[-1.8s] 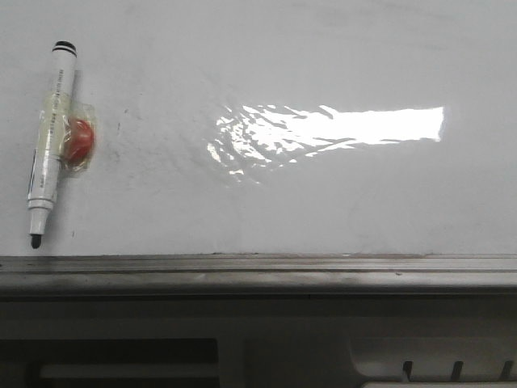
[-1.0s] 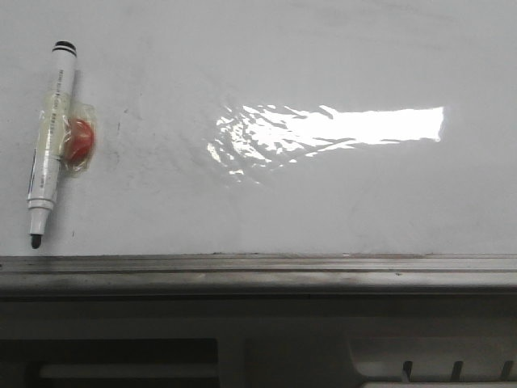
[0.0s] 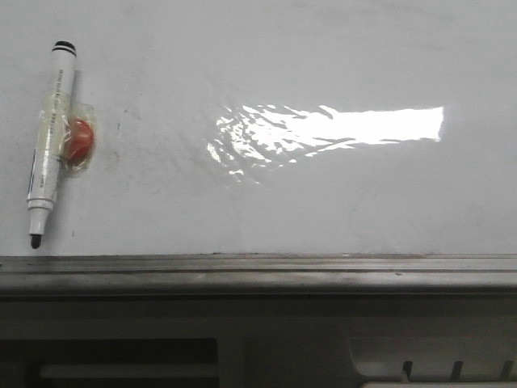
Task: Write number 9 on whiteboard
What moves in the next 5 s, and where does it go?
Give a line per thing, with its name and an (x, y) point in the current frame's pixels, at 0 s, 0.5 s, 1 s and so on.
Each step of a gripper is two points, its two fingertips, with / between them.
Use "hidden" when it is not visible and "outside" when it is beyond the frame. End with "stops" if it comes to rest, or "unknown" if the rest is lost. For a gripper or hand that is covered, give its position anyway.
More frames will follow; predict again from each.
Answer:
white marker with taped red magnet: (55, 141) (55, 141) (55, 141) (55, 141) (55, 142) (67, 125) (128, 36) (152, 16) (158, 7) (164, 1) (437, 133)
left gripper: outside outside outside outside (73, 149)/(22, 149) (90, 184)/(45, 76) (151, 137)/(115, 121) (175, 169)/(143, 149) (185, 187)/(153, 167) (188, 175)/(153, 159) outside

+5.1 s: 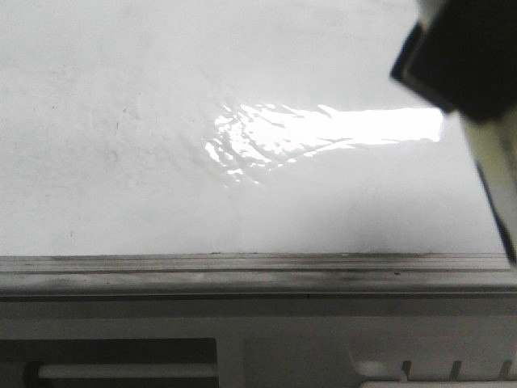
white marker with taped red magnet: (505, 166) hidden hidden (355, 42) (362, 53) (357, 66) (356, 122) (331, 85) (271, 85) (219, 78) (189, 85)
left gripper: outside outside outside outside outside outside outside outside (111, 271)/(153, 182) (157, 234)/(156, 162) (190, 206)/(158, 154)
right gripper: (440, 93)/(408, 77) outside outside (334, 10)/(361, 10) (337, 23)/(365, 21) (333, 33)/(361, 29) (319, 112)/(355, 84) (284, 68)/(323, 49) (188, 63)/(242, 43) (122, 43)/(183, 26) (87, 44)/(151, 28)

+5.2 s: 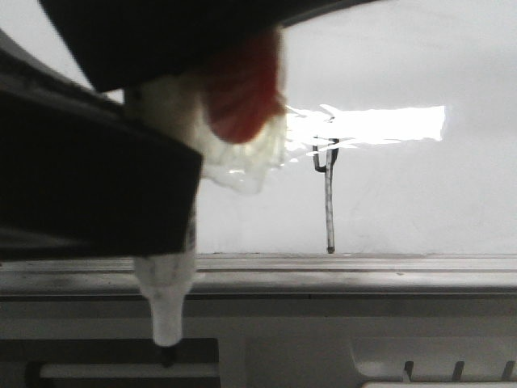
white marker with taped red magnet: (182, 93) (166, 139) (156, 131) (147, 93) (183, 110) (190, 113) stops
left gripper: (191, 204)/(158, 158) (175, 257)/(142, 205) (166, 225)/(126, 160) (161, 139)/(107, 50) (196, 146)/(211, 66) outside outside outside outside outside outside
right gripper: (77, 53)/(141, 36) (26, 77)/(100, 44) outside outside outside outside outside outside outside outside outside

